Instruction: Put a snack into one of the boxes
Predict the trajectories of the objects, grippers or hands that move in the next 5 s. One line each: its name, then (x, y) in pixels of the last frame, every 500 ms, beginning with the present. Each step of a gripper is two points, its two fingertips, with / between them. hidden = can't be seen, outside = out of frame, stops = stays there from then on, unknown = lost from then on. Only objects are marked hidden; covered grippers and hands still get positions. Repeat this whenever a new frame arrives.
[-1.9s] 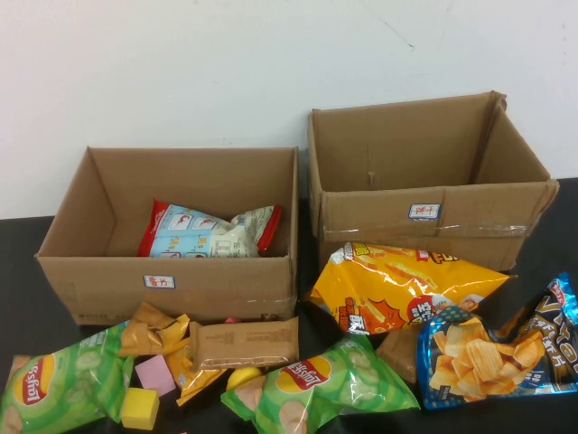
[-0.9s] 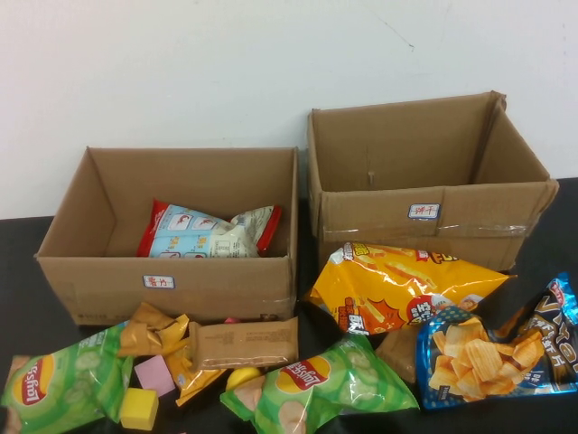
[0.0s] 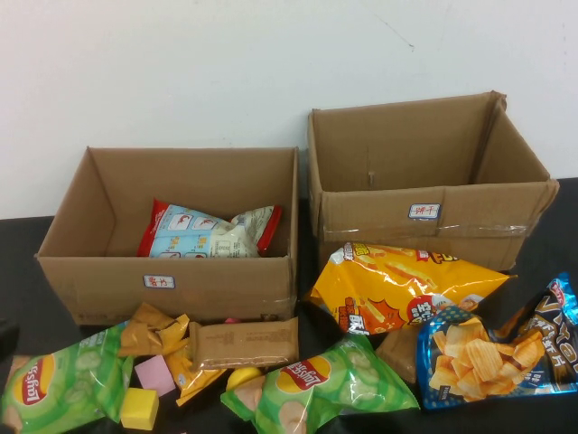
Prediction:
green Lay's chip bag: (65, 383) (65, 383) (65, 383) (78, 381) (91, 378) (105, 375) (104, 376) (99, 379) (88, 387) (87, 382) (98, 253)
small golden-brown snack packet: (144, 333) (144, 333) (144, 333) (152, 349) (159, 366) (166, 382) (165, 386) (164, 391) (162, 395) (163, 401) (163, 401)
small orange snack packet: (157, 340) (157, 340) (157, 340) (161, 340) (166, 339) (170, 339) (169, 341) (167, 343) (165, 345) stops
robot's left gripper: outside (6, 300)/(67, 338) (66, 289)/(124, 316) (65, 307)/(123, 322) (96, 319)/(99, 320) (57, 264)/(57, 264) (62, 277)/(99, 282) (117, 273)/(173, 293) (130, 280)/(180, 298) (120, 276)/(122, 276) (92, 98)/(93, 98)

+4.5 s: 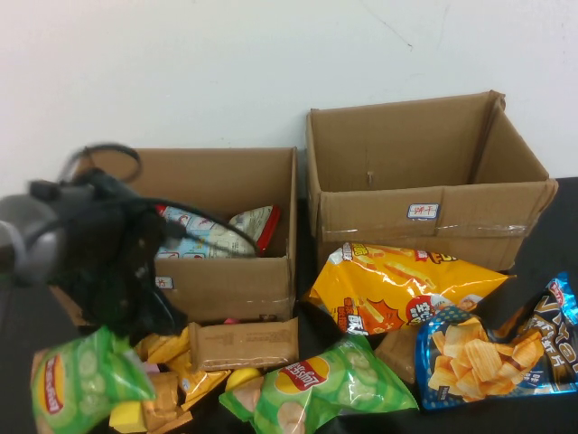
green Lay's chip bag: (87, 382) (98, 253) (133, 174) (129, 195) (125, 216) stops
small golden-brown snack packet: (163, 401) (163, 401) (163, 401) (163, 401) (163, 401) (166, 402) (171, 404) (171, 382) (163, 276) (167, 209) (172, 261)
robot's left gripper: (120, 276)/(122, 276) (92, 98)/(93, 98) (139, 76)/(149, 80) (105, 86)/(136, 95) (105, 283)/(106, 283) (118, 314)/(169, 323) (134, 330)/(168, 331) (151, 324)/(152, 324) (124, 228)/(124, 228) (143, 96)/(155, 97) (139, 78)/(142, 79)

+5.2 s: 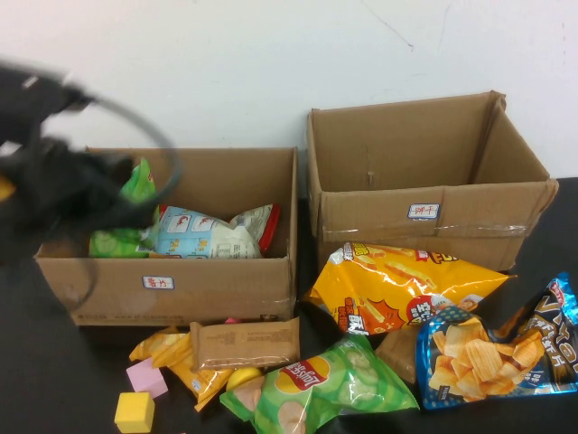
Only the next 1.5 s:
robot's left gripper: (95, 99)/(96, 99) (40, 209)/(41, 209) outside outside

